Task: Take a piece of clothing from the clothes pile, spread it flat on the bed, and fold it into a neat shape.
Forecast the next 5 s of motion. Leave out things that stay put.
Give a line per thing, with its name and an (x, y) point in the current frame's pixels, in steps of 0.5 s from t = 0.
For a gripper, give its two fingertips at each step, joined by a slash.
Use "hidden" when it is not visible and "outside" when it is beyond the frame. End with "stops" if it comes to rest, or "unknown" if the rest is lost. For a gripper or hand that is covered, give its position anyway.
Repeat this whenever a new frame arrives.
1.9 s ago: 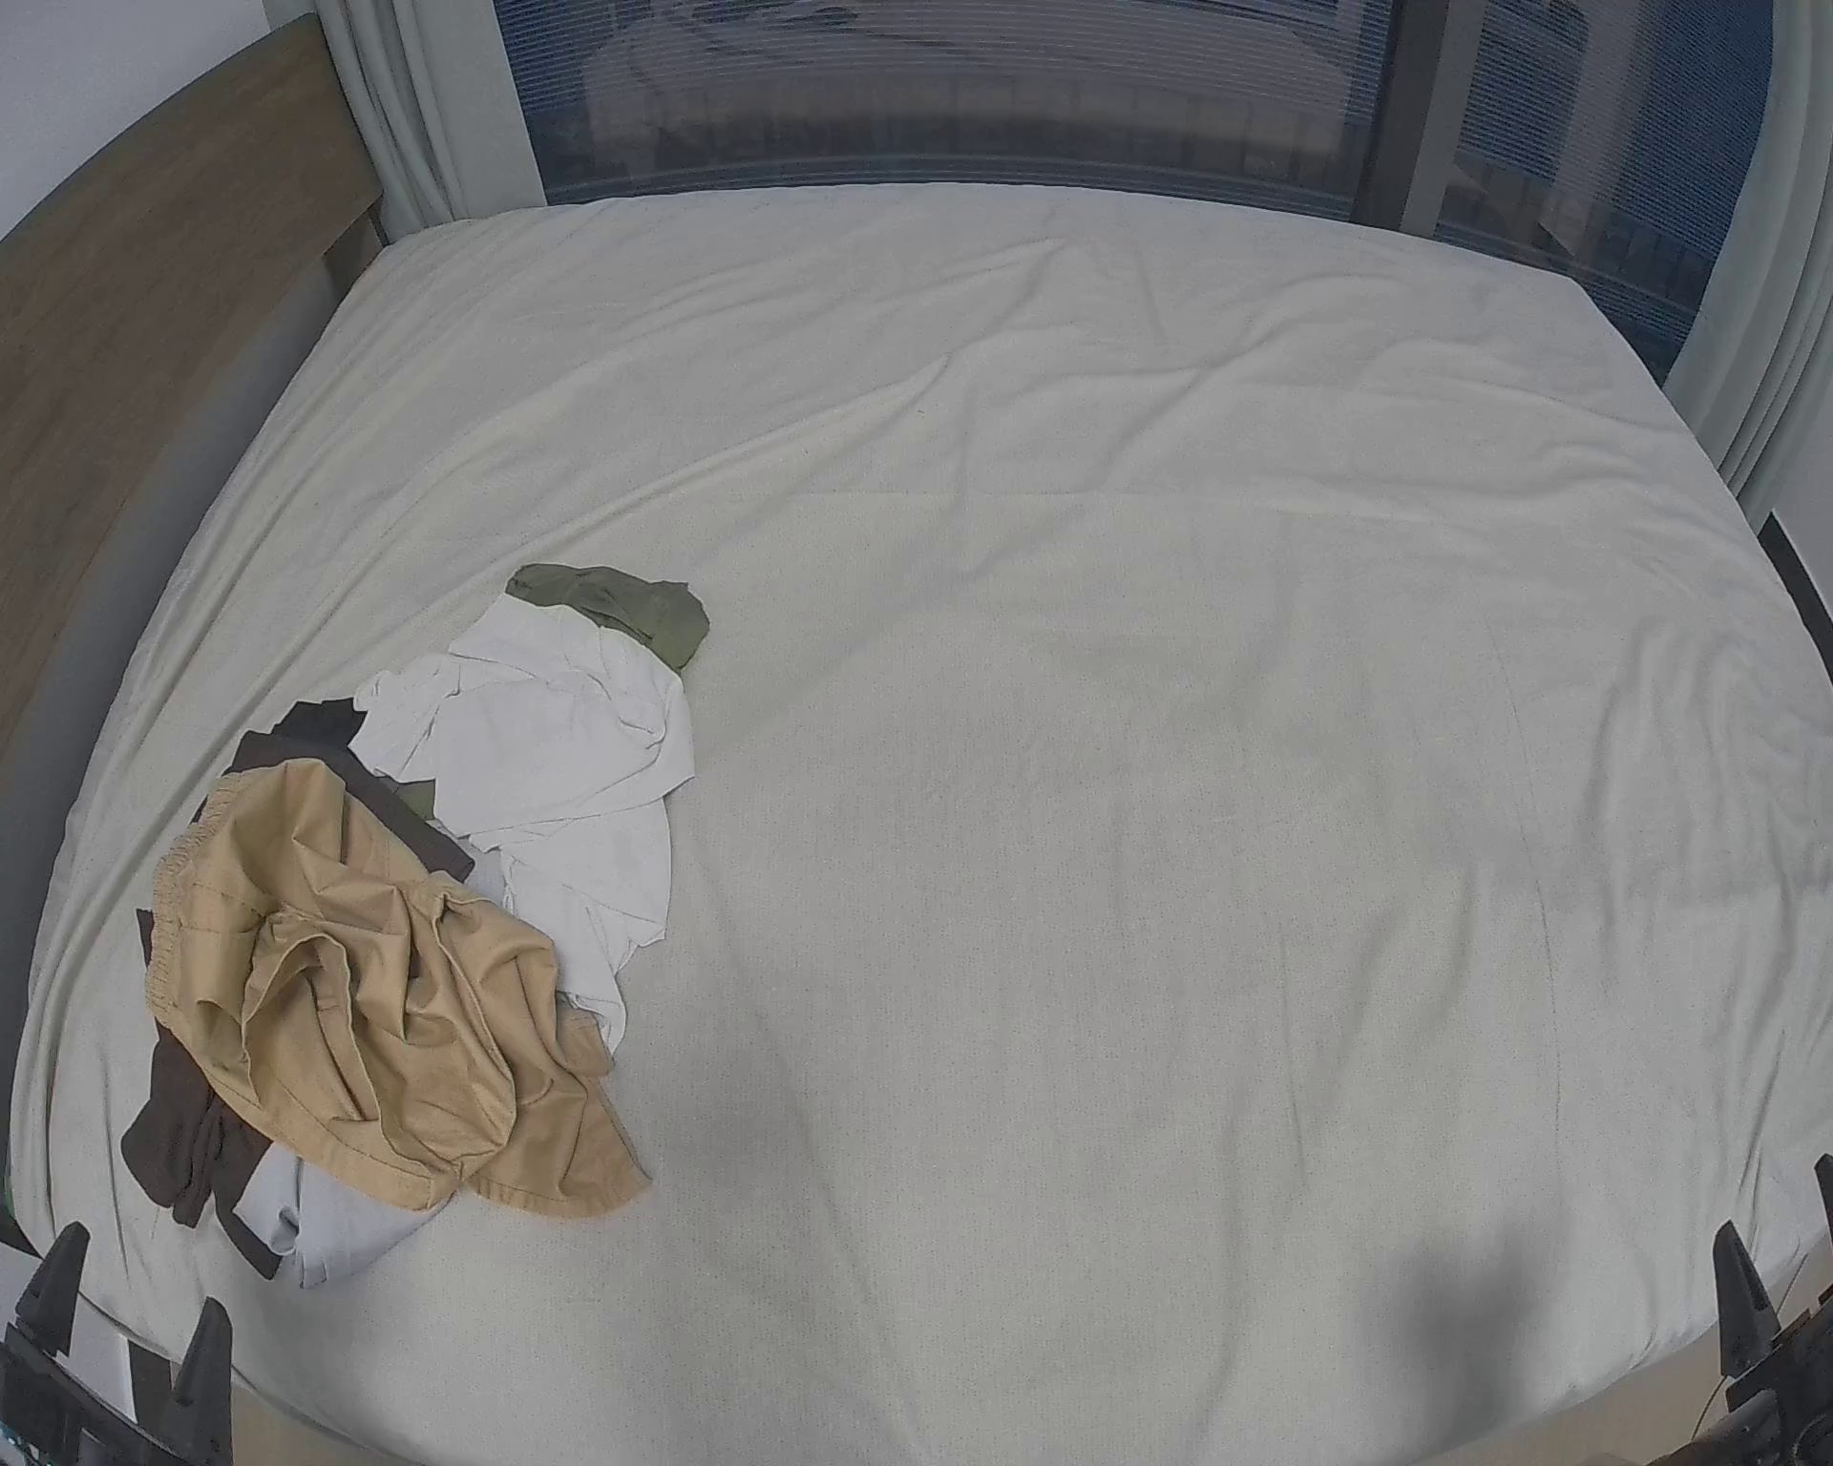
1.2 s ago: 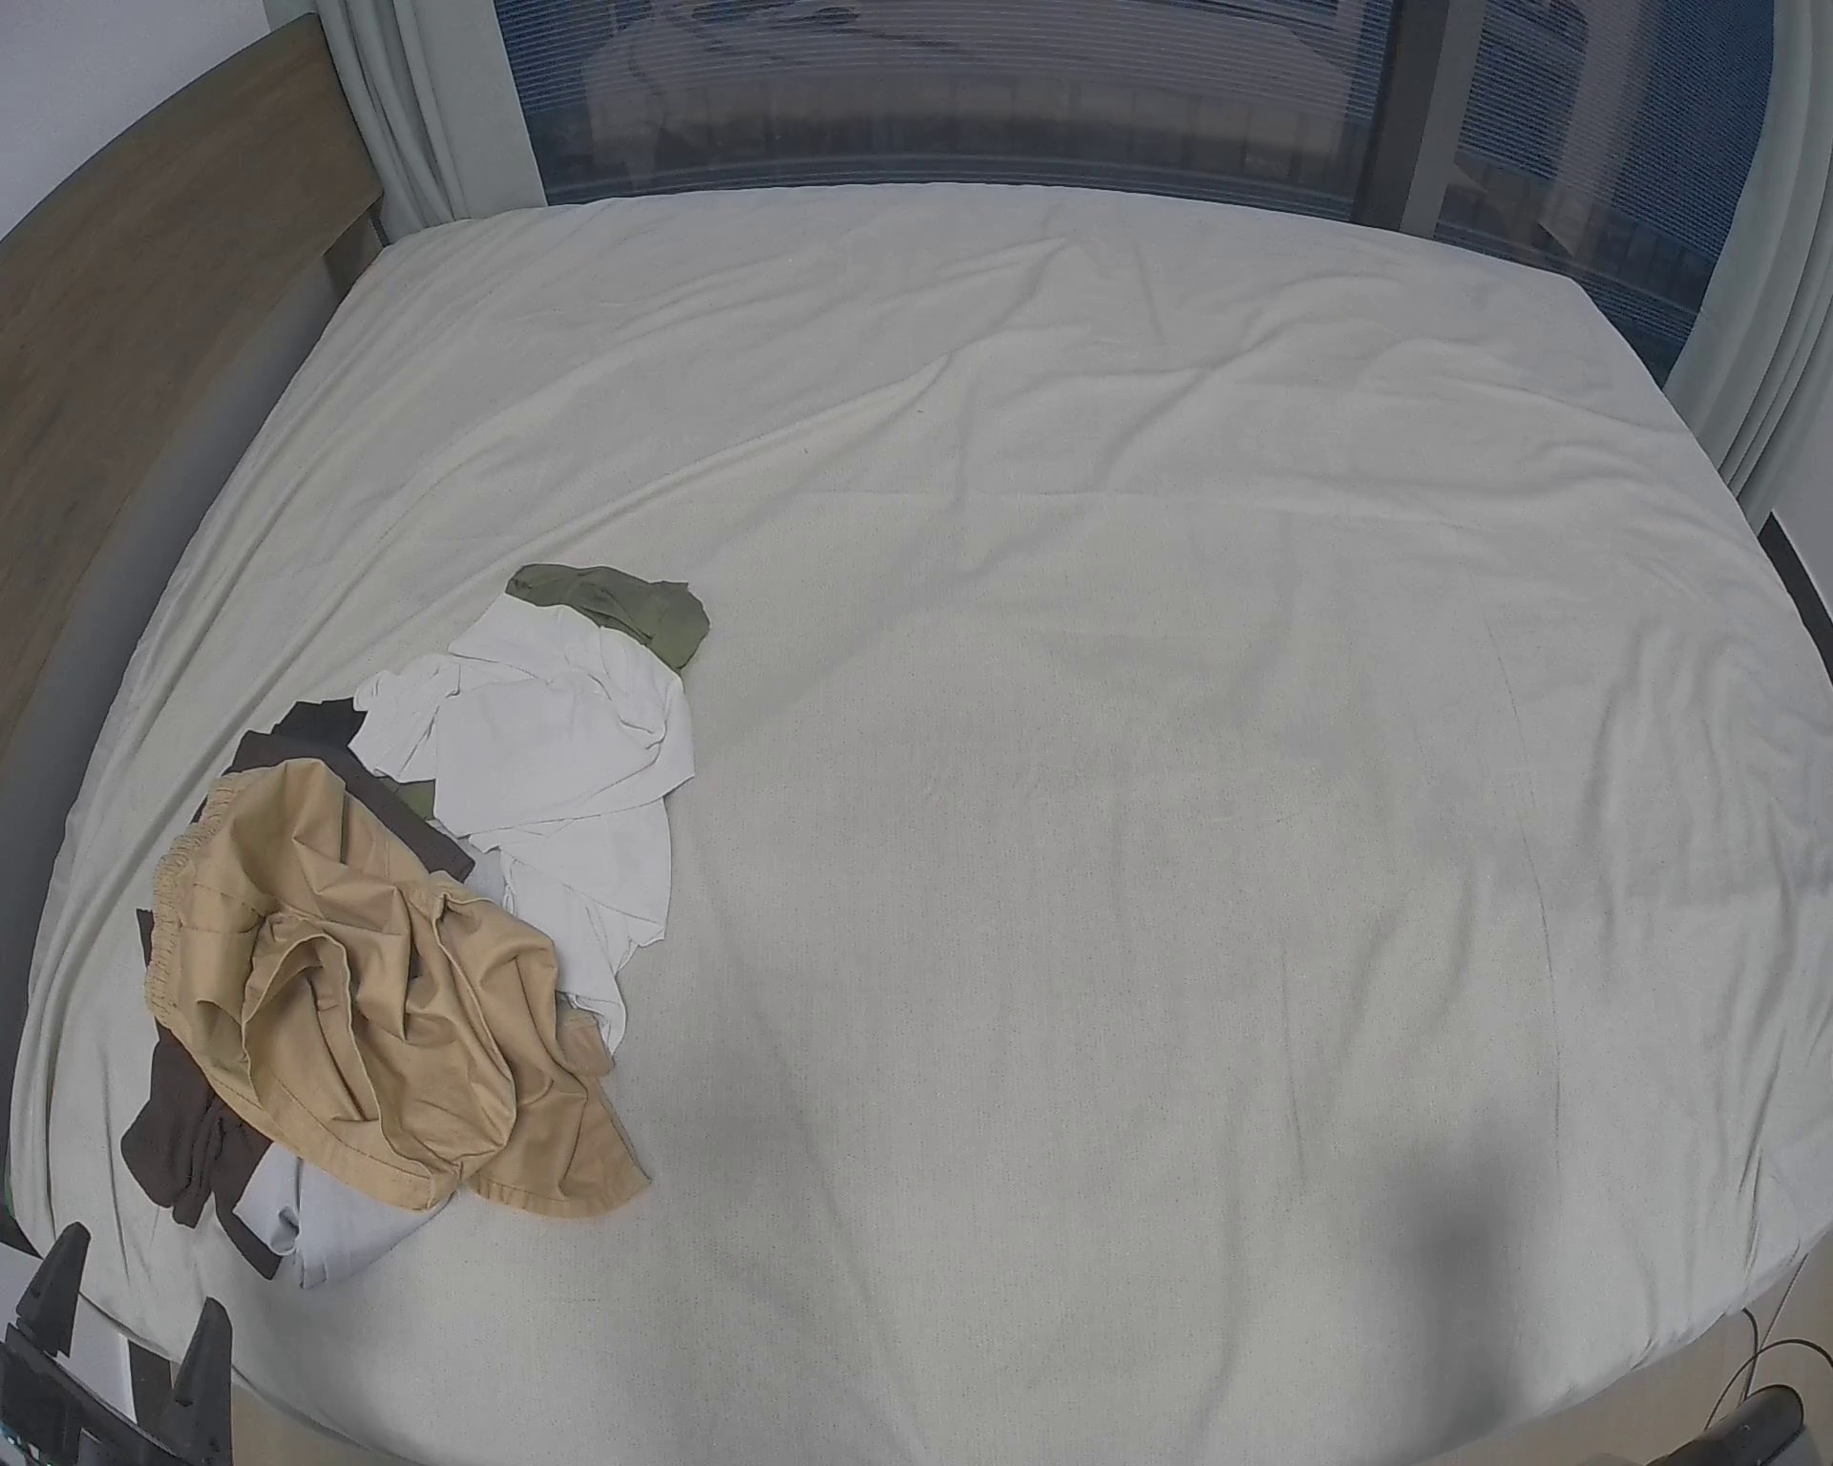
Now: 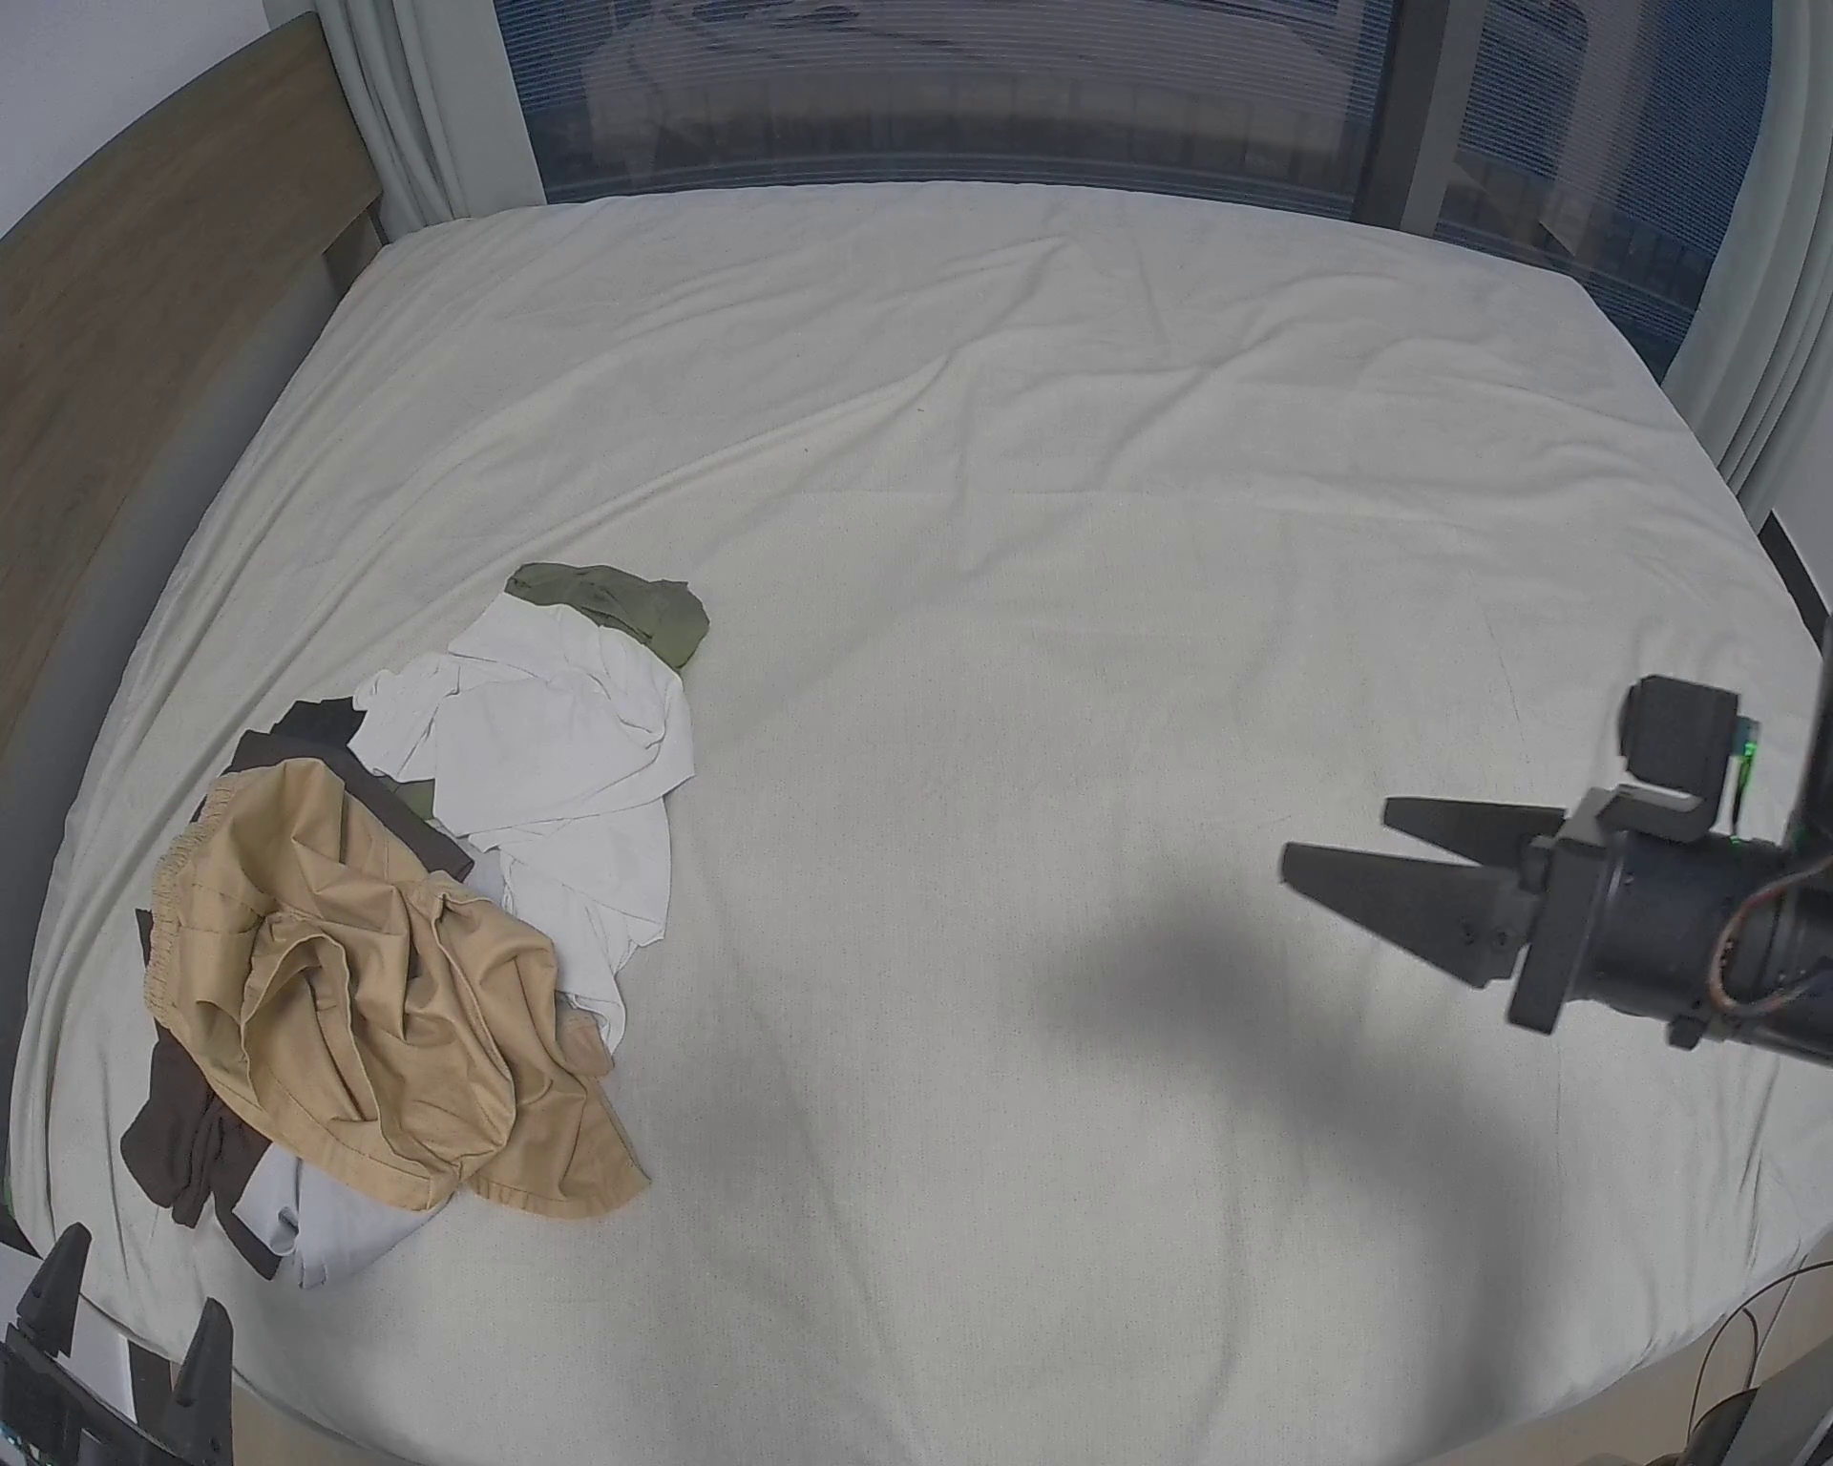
tan shorts: (378, 1008) (378, 1008) (378, 1008) (378, 1008) (378, 1008) (378, 1010) (376, 1010) (373, 1008) (368, 999) (372, 951) (435, 979)
robot's right gripper: (1263, 852)/(1370, 806) (896, 989)/(1056, 943) (683, 1113)/(845, 1062) (581, 1152)/(733, 1119) (527, 1170)/(671, 1149) (557, 1225)/(691, 1207) (593, 1238)/(723, 1220) (646, 1186)/(651, 1185) (623, 1131)/(631, 1131) (652, 896)/(661, 897) (820, 1038)/(829, 1039)

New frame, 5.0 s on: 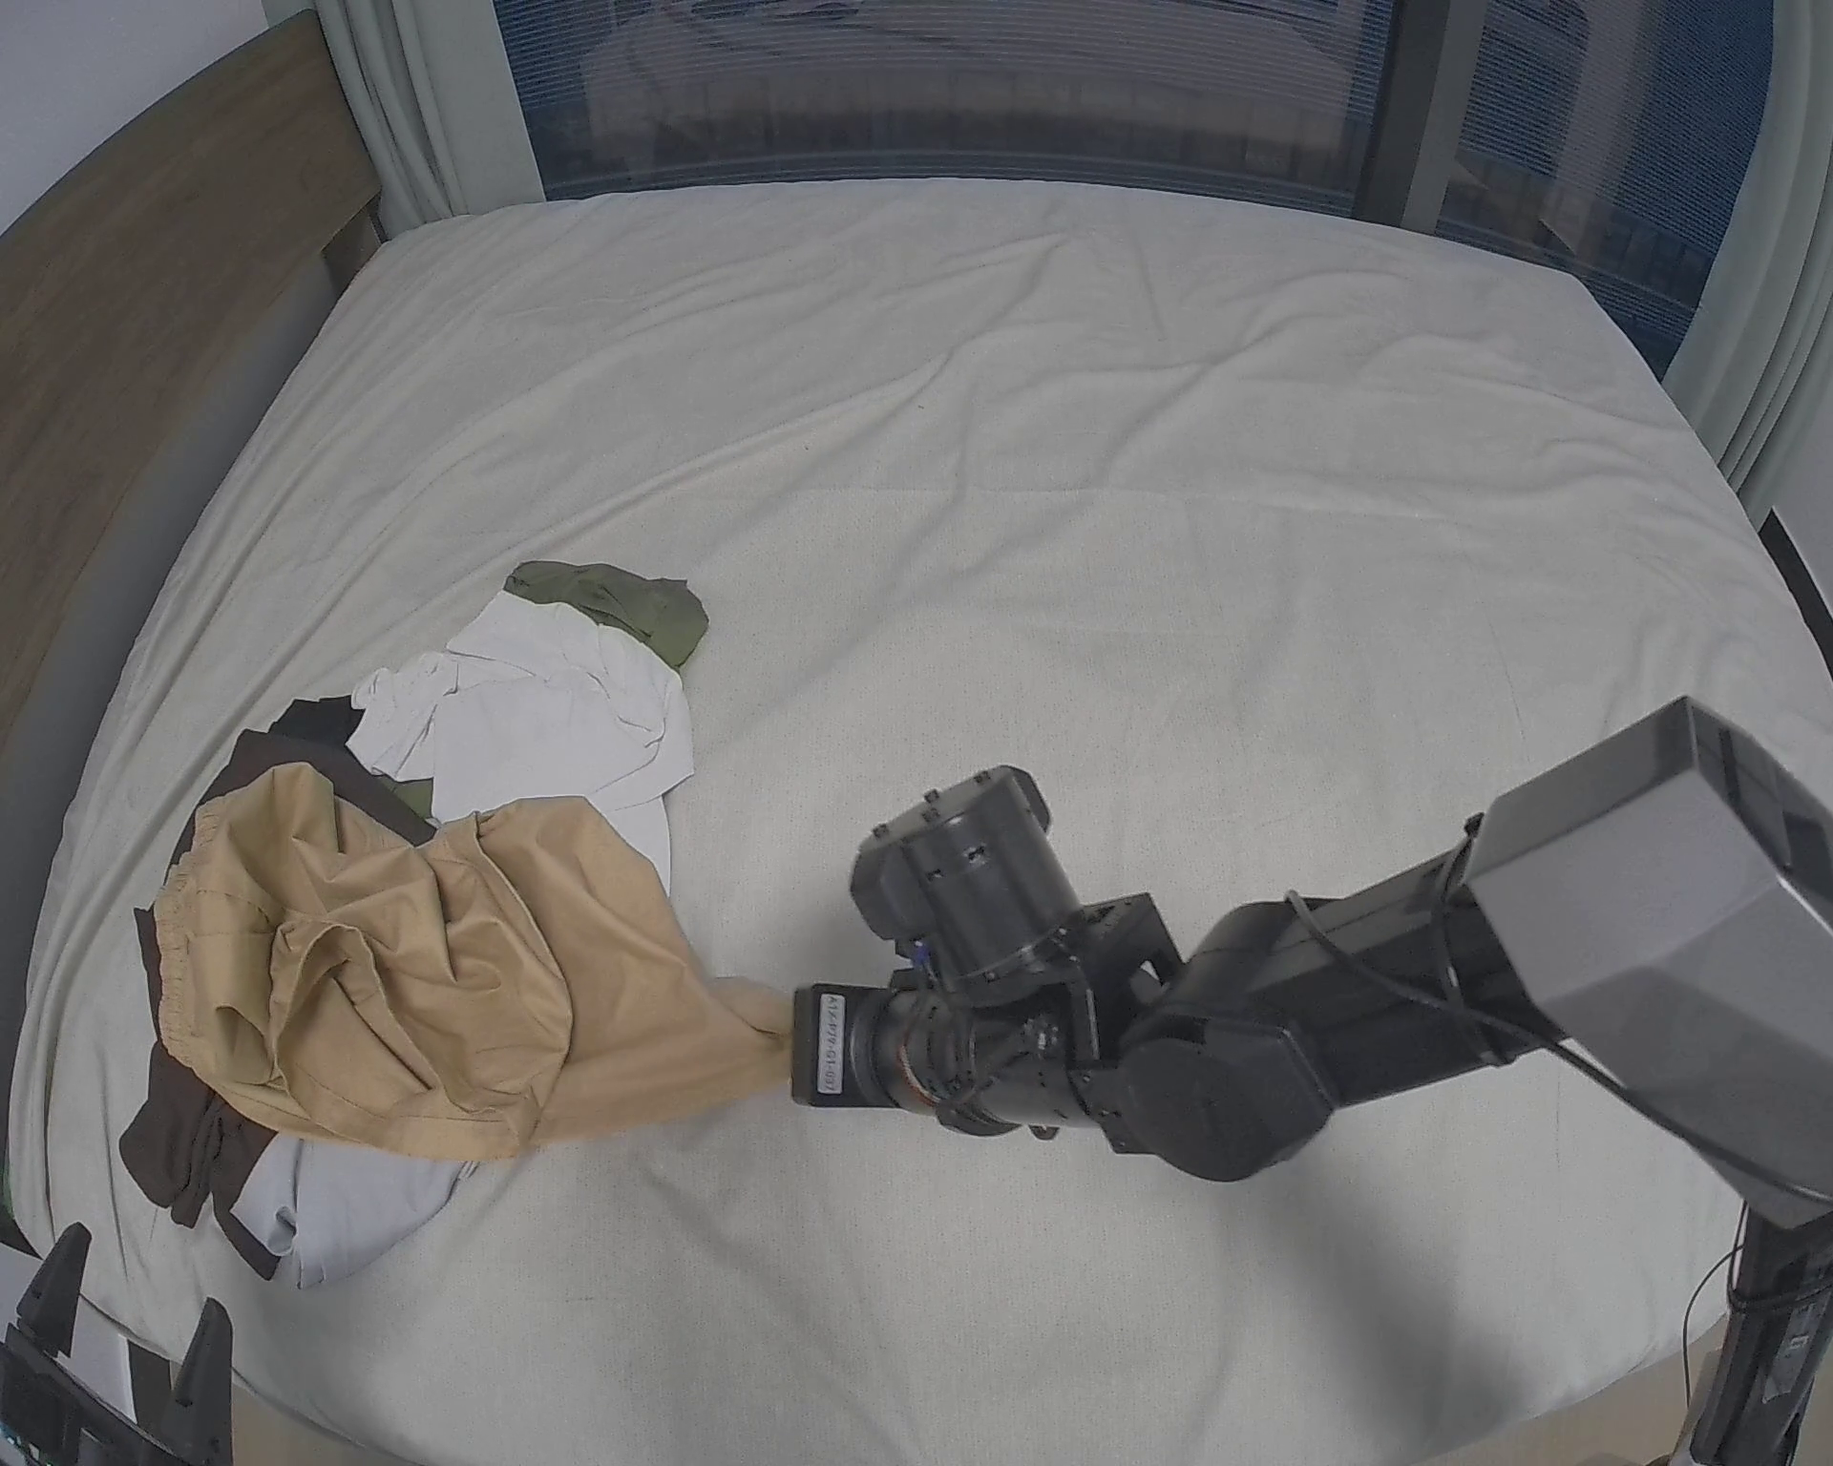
tan shorts: (435, 979) (515, 1017) (648, 1076) (790, 1131) (915, 1173) (962, 1192) stops
robot's right gripper: (820, 1038)/(829, 1039) (938, 1099)/(947, 1099) (1096, 1130)/(1104, 1130) (1301, 1154)/(1308, 1154) (1437, 1224)/(1443, 1224) (1458, 1246)/(1465, 1246) (1399, 1218)/(1491, 1202) (1222, 1256)/(1298, 1199) (905, 1254)/(1031, 1212) (813, 1266)/(948, 1237) (908, 1161)/(914, 1160)

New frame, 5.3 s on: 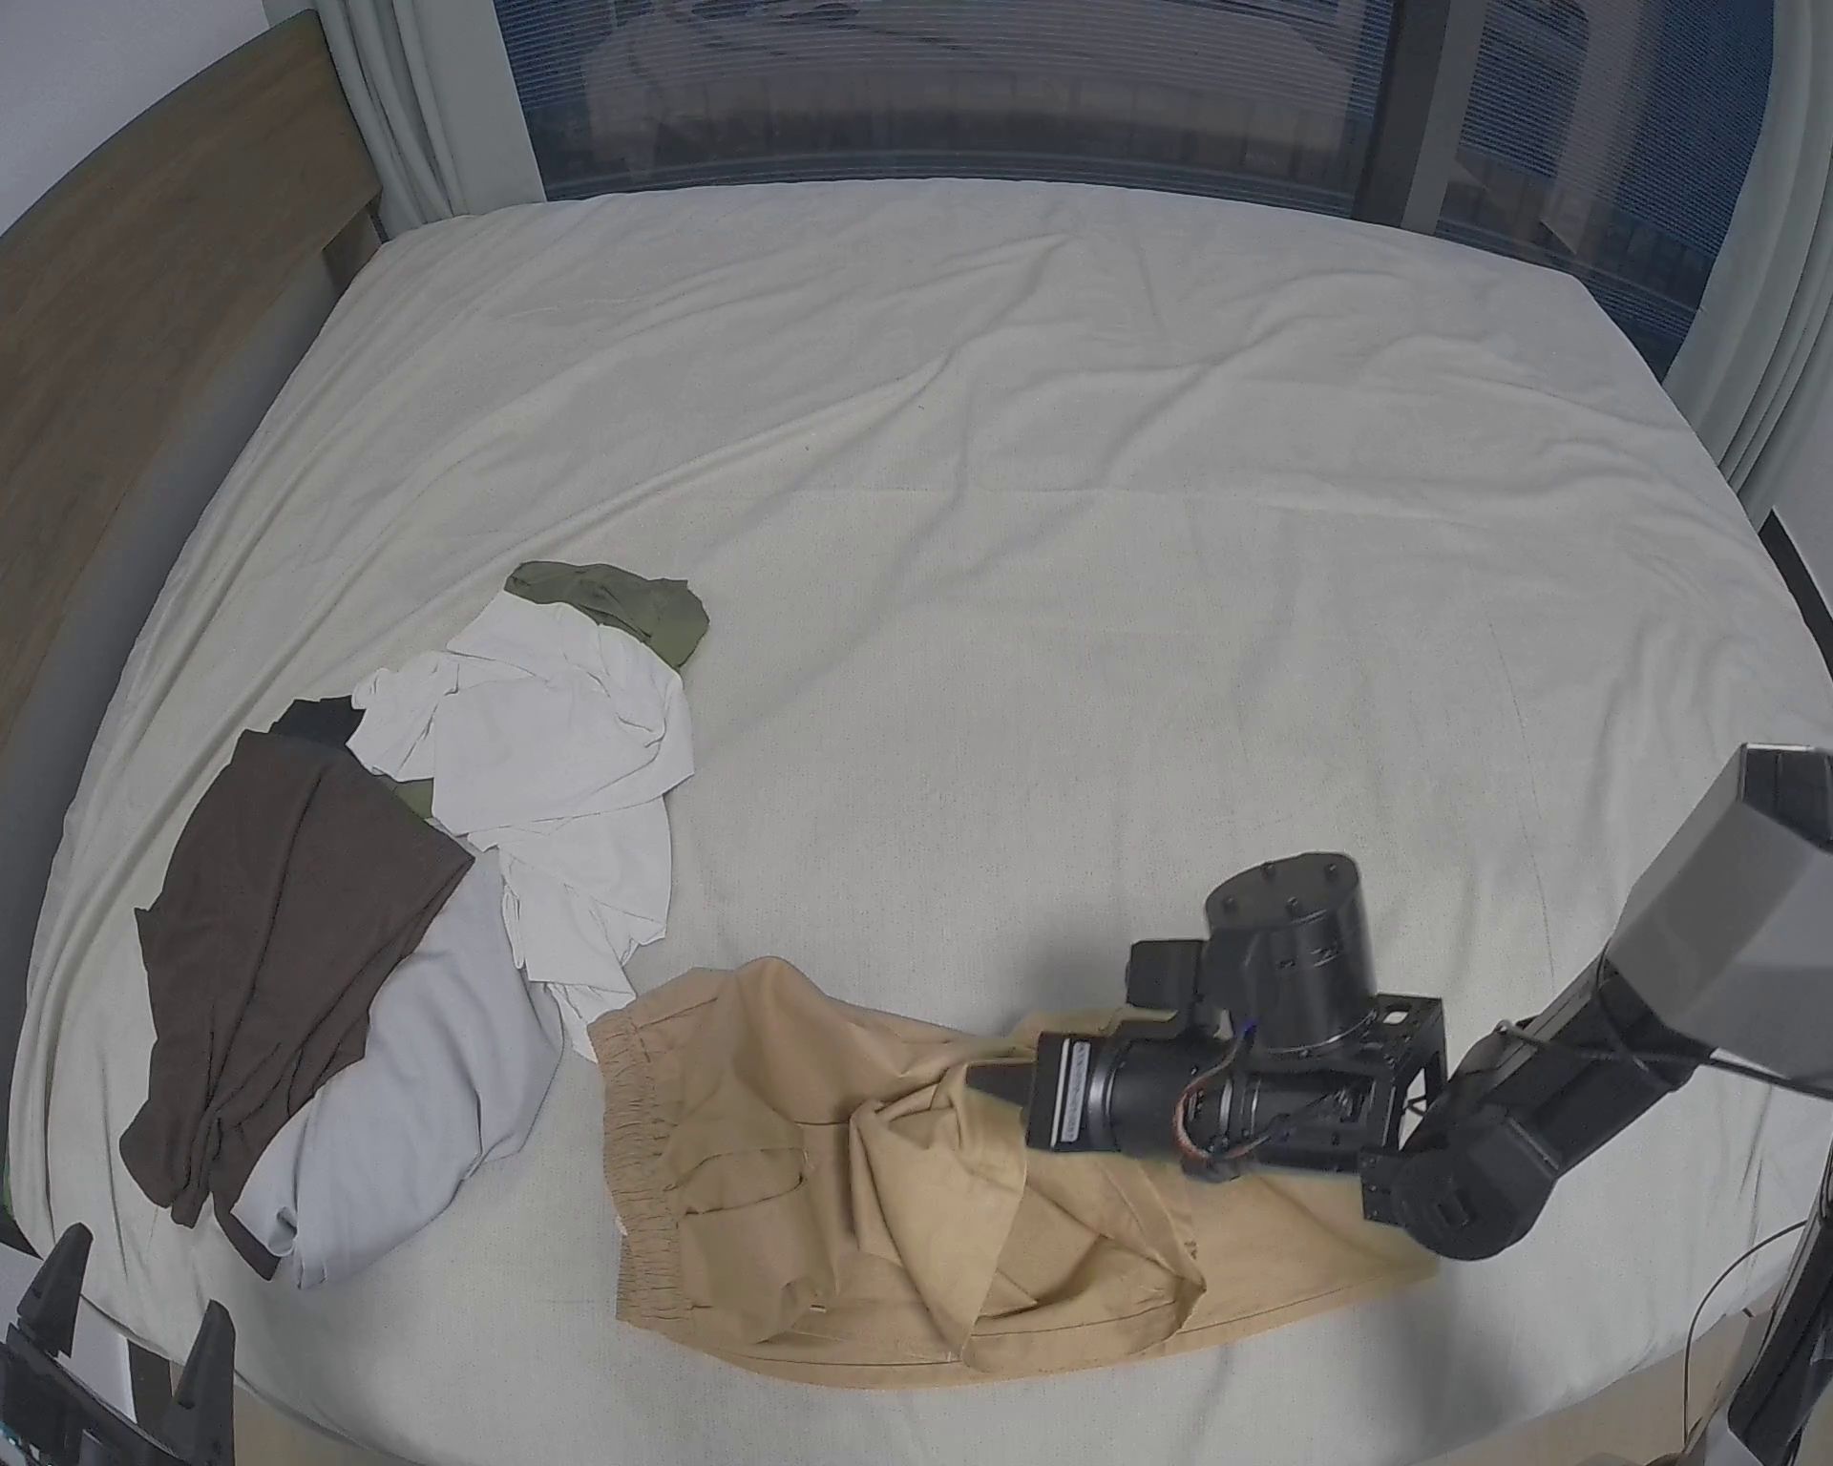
tan shorts: (968, 1191) (977, 1185) (974, 1188) (972, 1190) (971, 1191) (971, 1191) (971, 1191) (971, 1191) (973, 1189) (997, 1162) (1025, 1128)
robot's left gripper: (87, 1227)/(215, 1305) (86, 1226)/(215, 1305) (86, 1226)/(215, 1305) (86, 1226)/(215, 1305) (86, 1226)/(216, 1305) (86, 1226)/(215, 1305) (86, 1226)/(215, 1304) (86, 1226)/(215, 1305) (86, 1226)/(215, 1305) (36, 1181)/(156, 1266) outside
robot's right gripper: (983, 1050)/(988, 1051) (1061, 972)/(1066, 974) (1012, 1042)/(1122, 1068) (981, 1078)/(1096, 1101) (1019, 1186)/(1147, 1185) (946, 1244)/(1084, 1223) (847, 1268)/(986, 1250) (846, 1223)/(927, 1216) (965, 1142)/(972, 1142) (1089, 1009)/(1095, 1011) (1222, 881)/(1225, 884)

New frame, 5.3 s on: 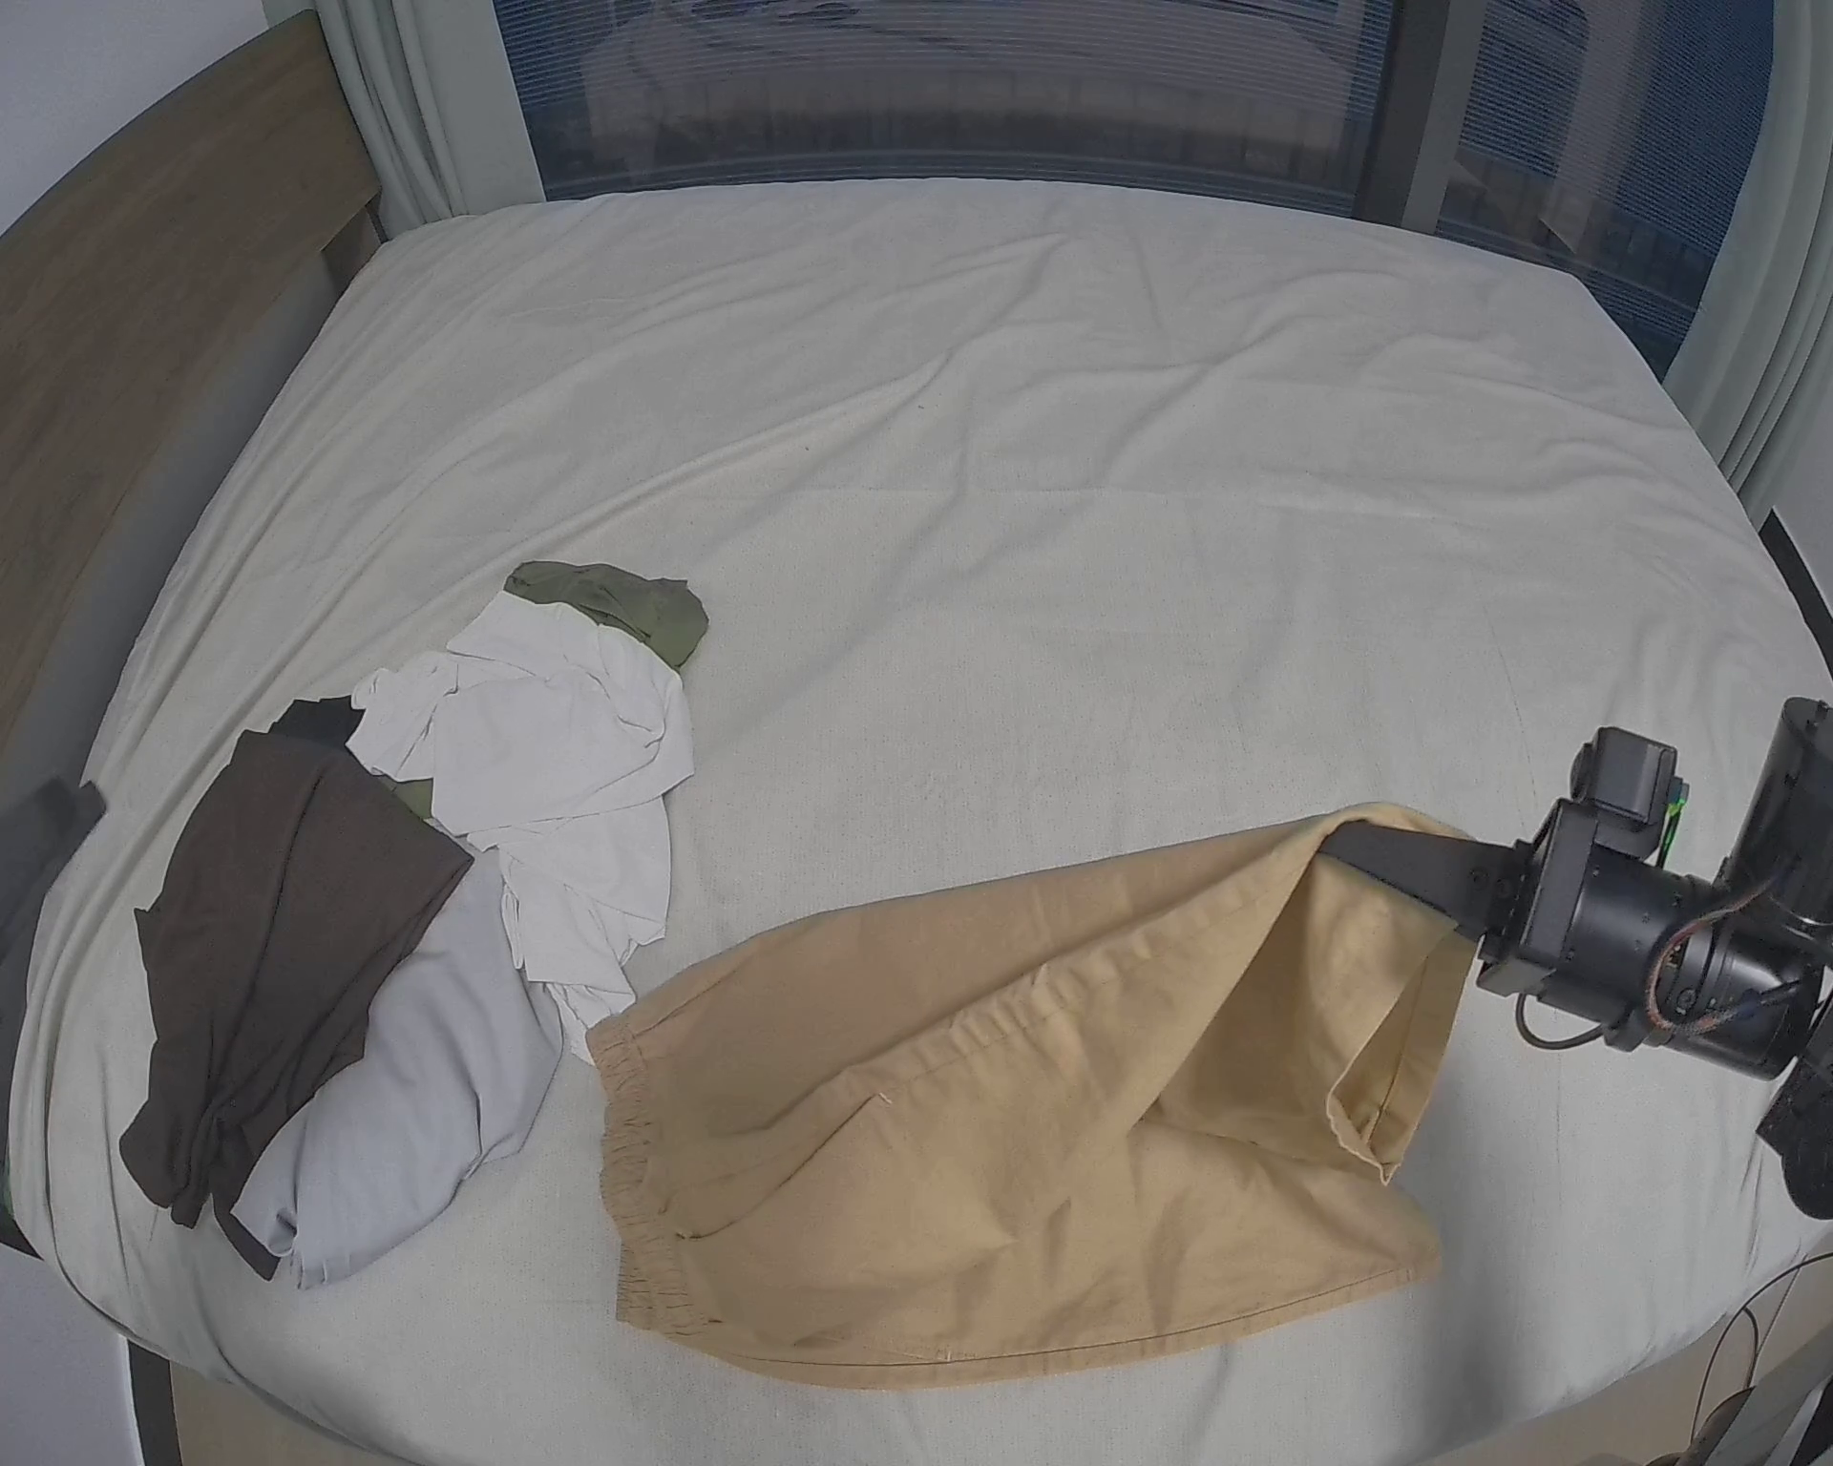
robot's left gripper: (114, 784)/(85, 784) (368, 929)/(421, 961) (485, 1102)/(557, 1152) (572, 1172)/(652, 1209) (647, 1224)/(734, 1257) (705, 1226)/(801, 1251) (705, 1267)/(804, 1289) (734, 1253)/(836, 1267) (769, 1189)/(868, 1180) (828, 1168)/(923, 1151) (831, 1101)/(836, 1100)
robot's right gripper: (1338, 819)/(1338, 822) (1368, 805)/(1369, 809) (1378, 791)/(1379, 795) (1375, 795)/(1376, 799) (1368, 800)/(1369, 804) (1371, 789)/(1372, 792) (1372, 784)/(1373, 788) (1373, 781)/(1374, 784) (1371, 783)/(1372, 787) (1373, 779)/(1374, 782) (1377, 768)/(1378, 772)

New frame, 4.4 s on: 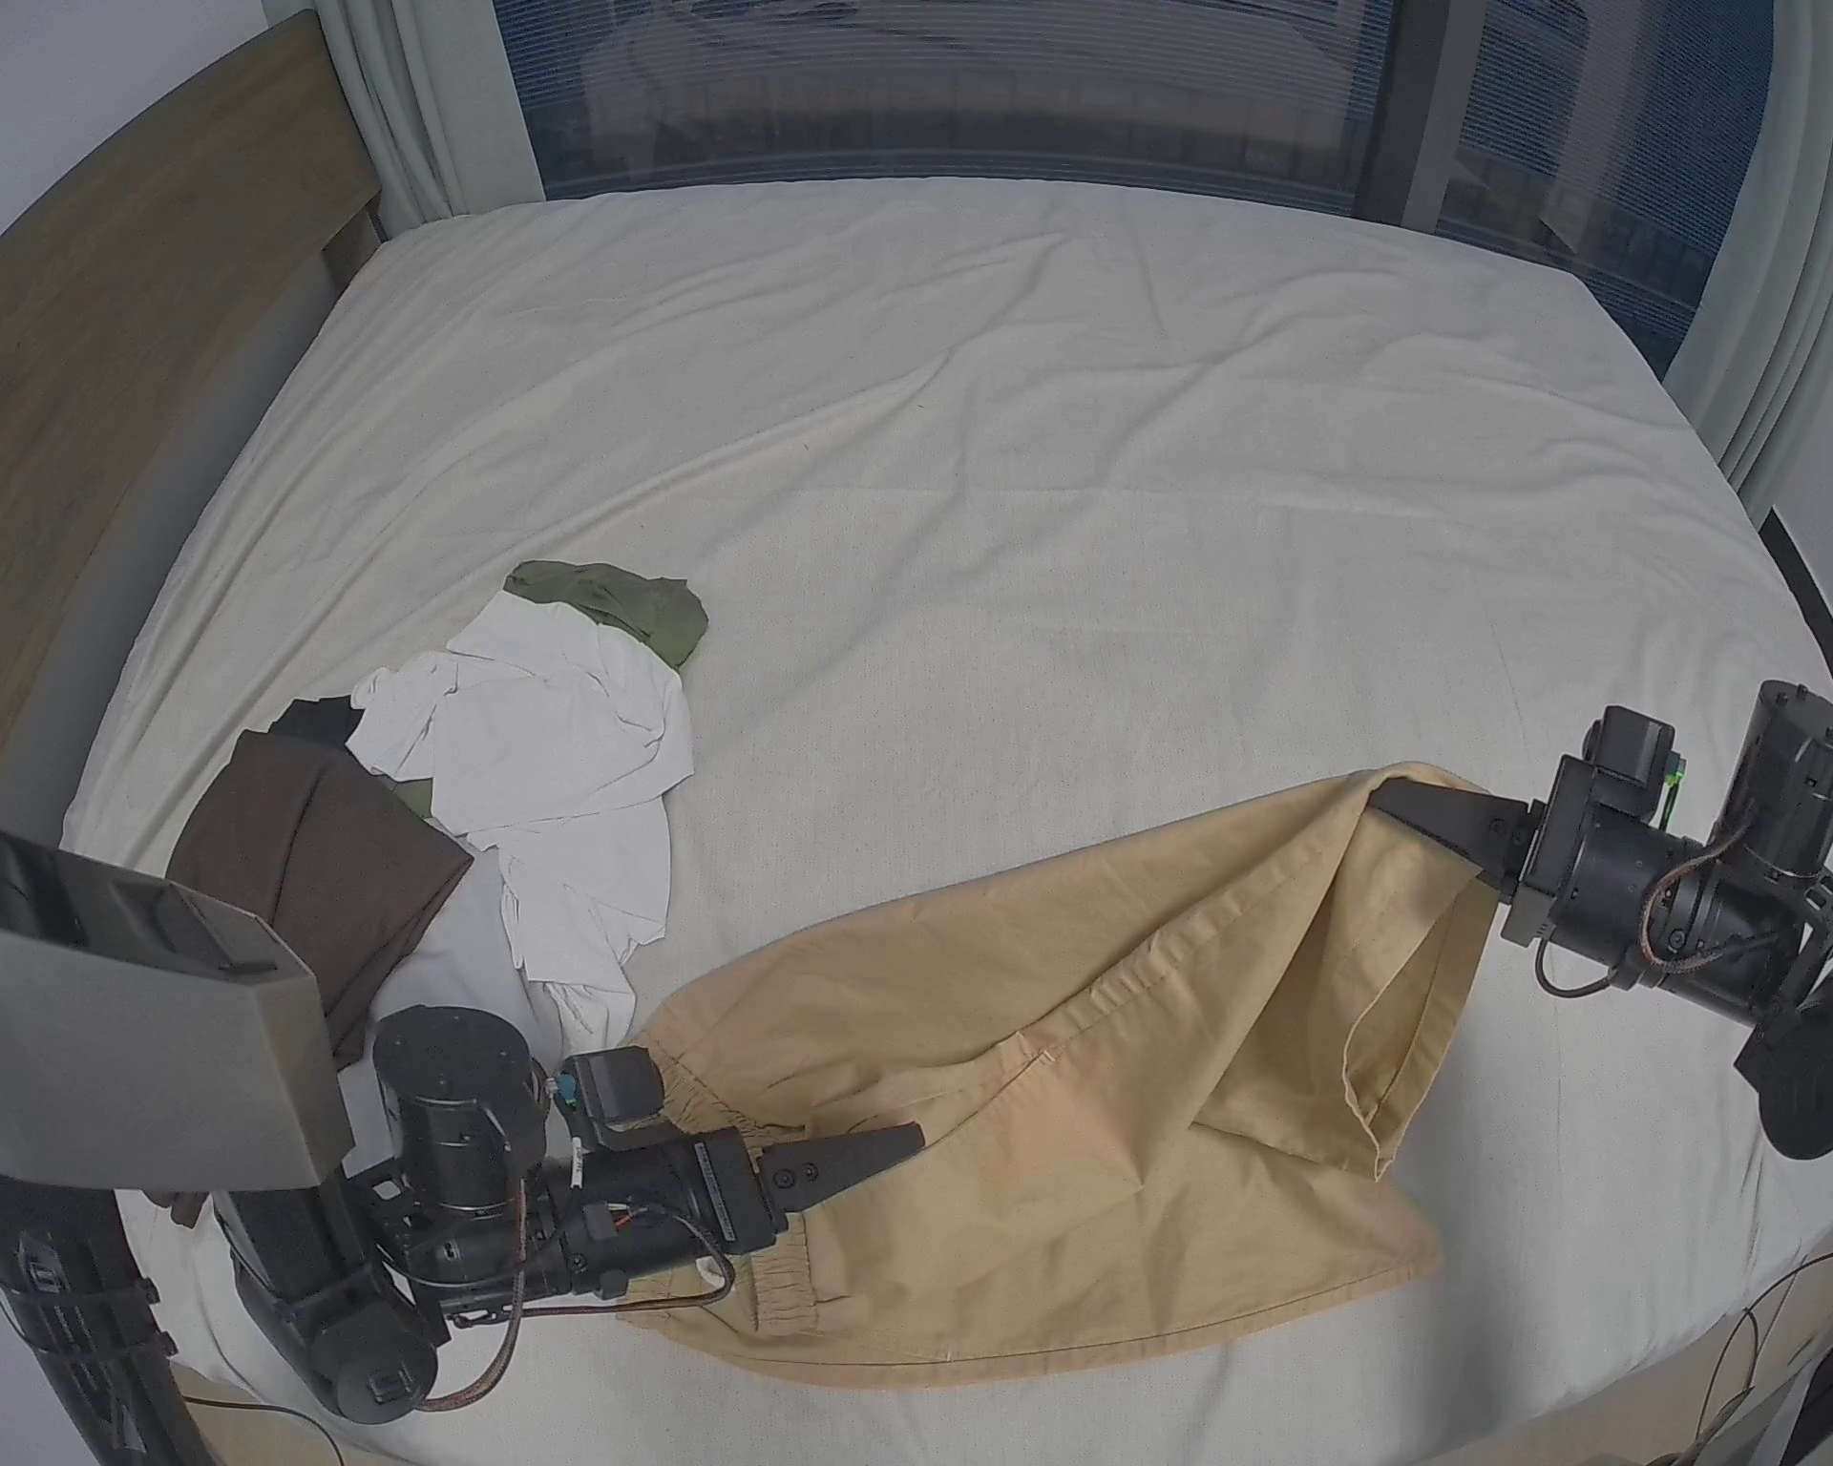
tan shorts: (1054, 1091) (1057, 1088) (1060, 1085) (1052, 1102) (1045, 1120) (1045, 1120) (1042, 1111) (1007, 1031) (978, 971) (973, 985) (971, 988)
robot's left gripper: (823, 1158)/(917, 1139) (845, 1137)/(856, 1135) (742, 949)/(747, 946) (698, 955)/(758, 918) (765, 1077)/(857, 1041) (786, 1067)/(851, 1040) (792, 979)/(797, 977) (566, 733)/(568, 729) (523, 714)/(525, 710) (512, 735)/(515, 732) (527, 722)/(530, 718)
robot's right gripper: (1372, 779)/(1373, 783) (1374, 772)/(1375, 776) (1390, 772)/(1391, 776) (1376, 788)/(1377, 791) (1360, 824)/(1361, 827) (1361, 820)/(1362, 823) (1364, 812)/(1365, 815) (1417, 701)/(1417, 705) (1461, 671)/(1461, 676) (1467, 681)/(1467, 685) (1451, 691)/(1451, 695)

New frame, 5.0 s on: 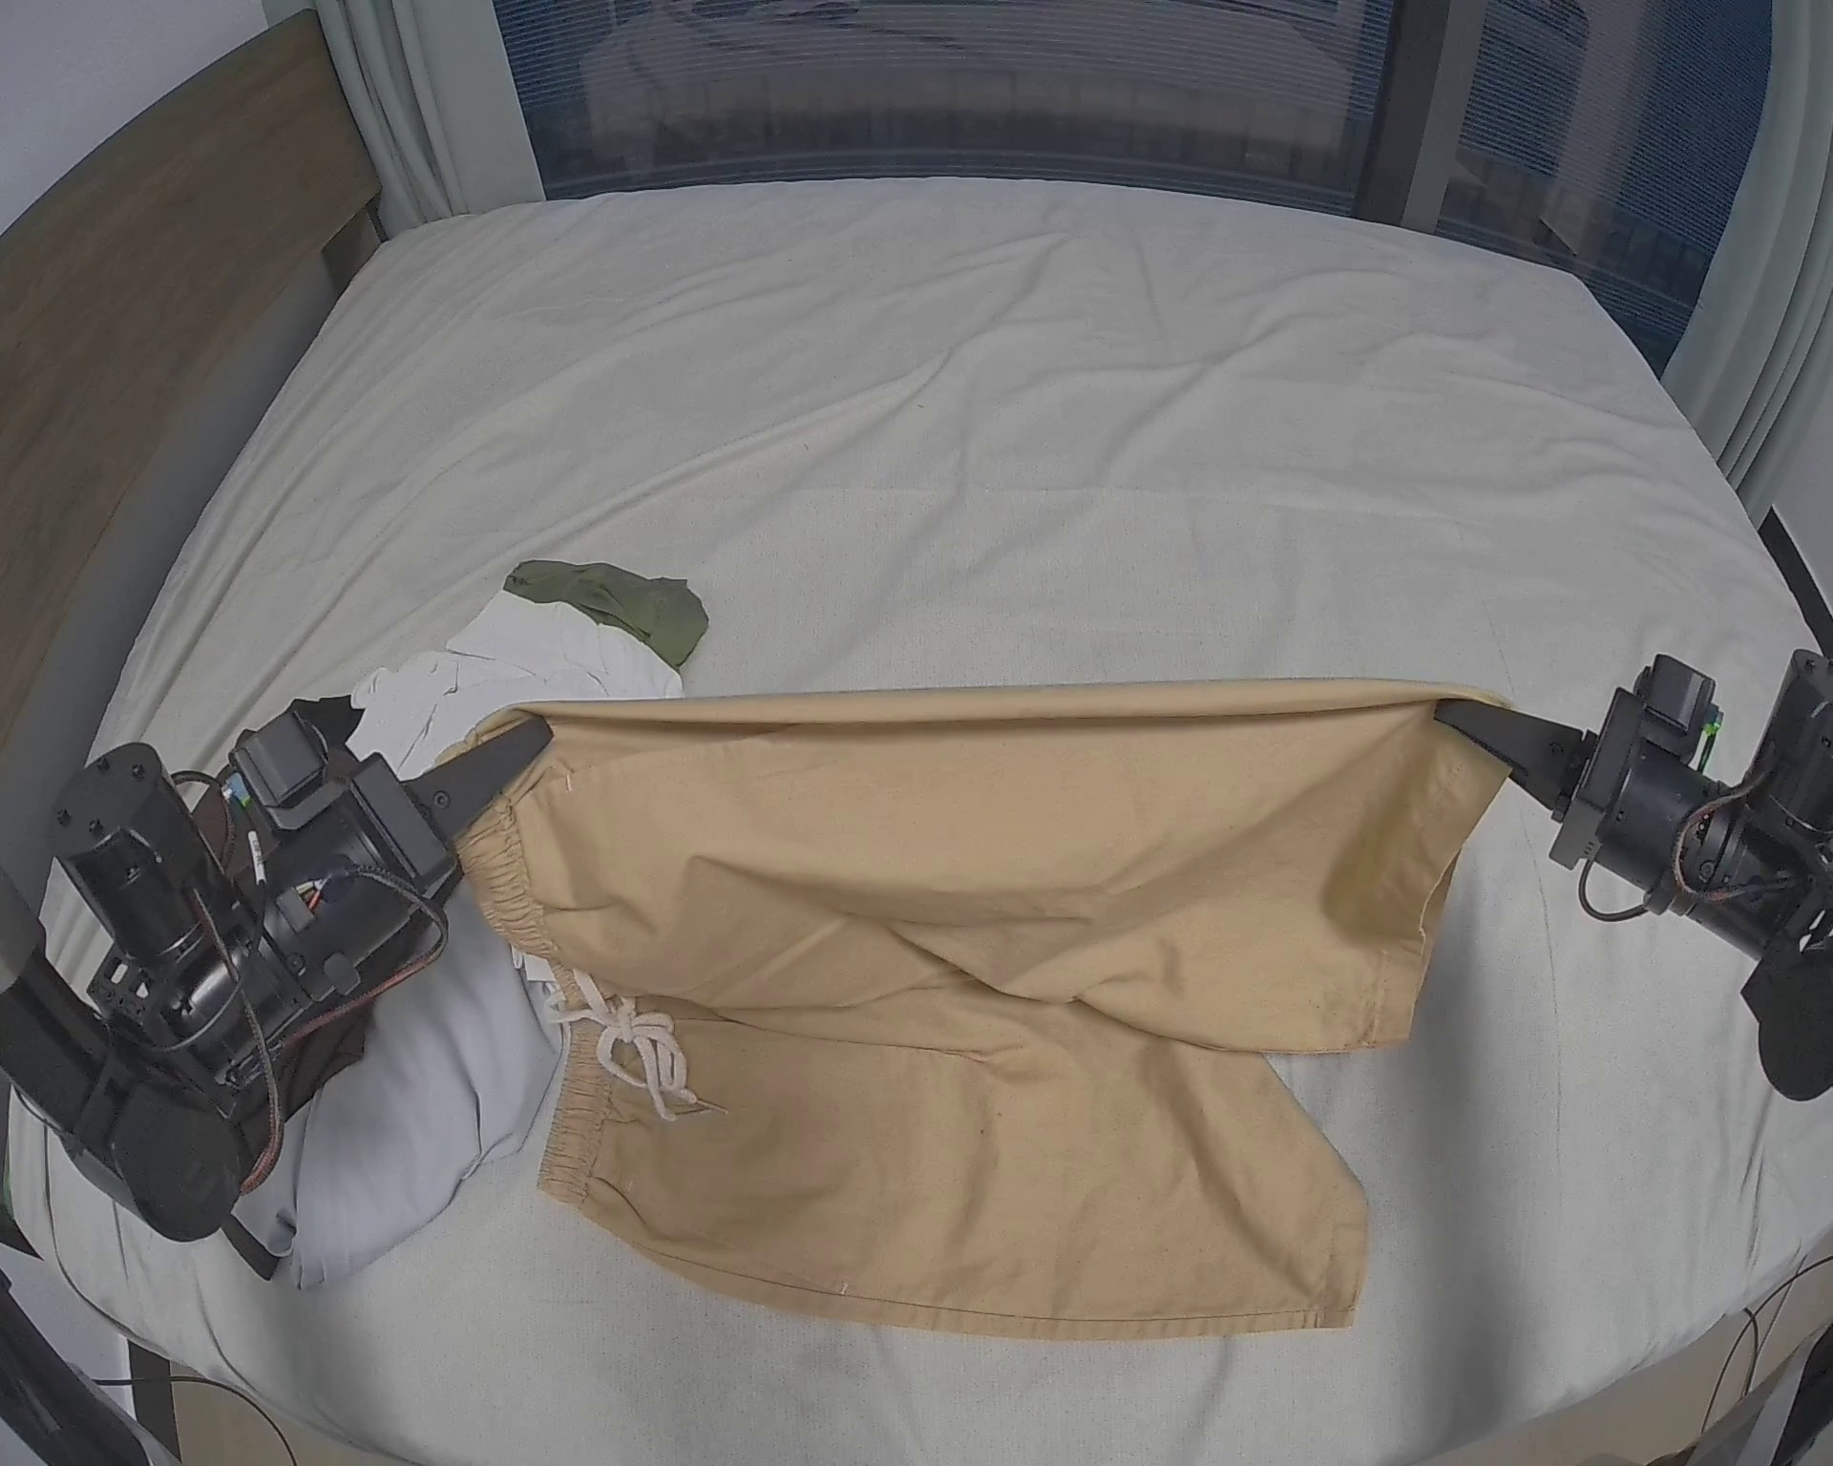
tan shorts: (971, 988) (974, 971) (968, 976) (962, 983) (955, 989) (953, 990) (952, 989) (948, 986) (934, 976) stops
robot's left gripper: (527, 722)/(530, 718) (548, 711)/(551, 708) (564, 700)/(569, 694) (537, 745)/(607, 681) (540, 909)/(613, 857) (561, 964)/(634, 923) (553, 953)/(627, 912) (549, 949)/(623, 907) (548, 950)/(622, 908) stops
robot's right gripper: (1451, 691)/(1451, 695) (1405, 631)/(1406, 635) (1375, 640)/(1376, 645) (1400, 692)/(1417, 756) (1363, 1006)/(1400, 1046) (1314, 1182)/(1365, 1209) (1247, 1160)/(1301, 1188) (1214, 1042)/(1258, 1080) (1133, 1005)/(1192, 1054) (1039, 1080)/(1121, 1113) (1171, 1126)/(1258, 1138)

